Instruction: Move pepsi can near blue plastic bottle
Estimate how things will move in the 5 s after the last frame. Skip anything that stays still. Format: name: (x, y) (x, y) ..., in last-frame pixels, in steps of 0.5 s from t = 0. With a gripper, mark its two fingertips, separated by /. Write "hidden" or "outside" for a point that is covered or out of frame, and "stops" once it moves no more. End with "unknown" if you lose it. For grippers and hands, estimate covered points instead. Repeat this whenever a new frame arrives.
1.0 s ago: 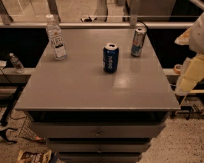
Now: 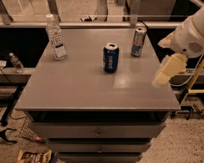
blue Pepsi can: (111, 58) (111, 58) (111, 58) (111, 58) (111, 58) (110, 58) (106, 59) (104, 58) (106, 50) (102, 49) (95, 47)
robot gripper with yellow fingers: (155, 85)/(158, 44) (136, 78)/(148, 44) (122, 73)/(140, 45) (113, 71)/(133, 44) (103, 68)/(124, 44) (97, 67)/(115, 44) (96, 64)/(109, 46) (97, 59)/(107, 46) (99, 52)/(109, 38) (95, 51)/(105, 38) (88, 49)/(97, 36)

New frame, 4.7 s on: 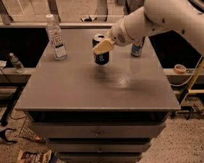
blue Pepsi can: (101, 49) (92, 46) (84, 43) (80, 45) (76, 47) (76, 47) (75, 48) (74, 48) stops
robot gripper with yellow fingers: (94, 51)/(104, 38) (85, 47)/(94, 35) (76, 44)/(85, 32) (72, 46)/(80, 34) (68, 48)/(77, 37) (68, 48)/(77, 37) (67, 49)/(76, 37) (66, 49)/(76, 37) (66, 51)/(76, 37) (64, 54)/(77, 35) (66, 55)/(81, 32)

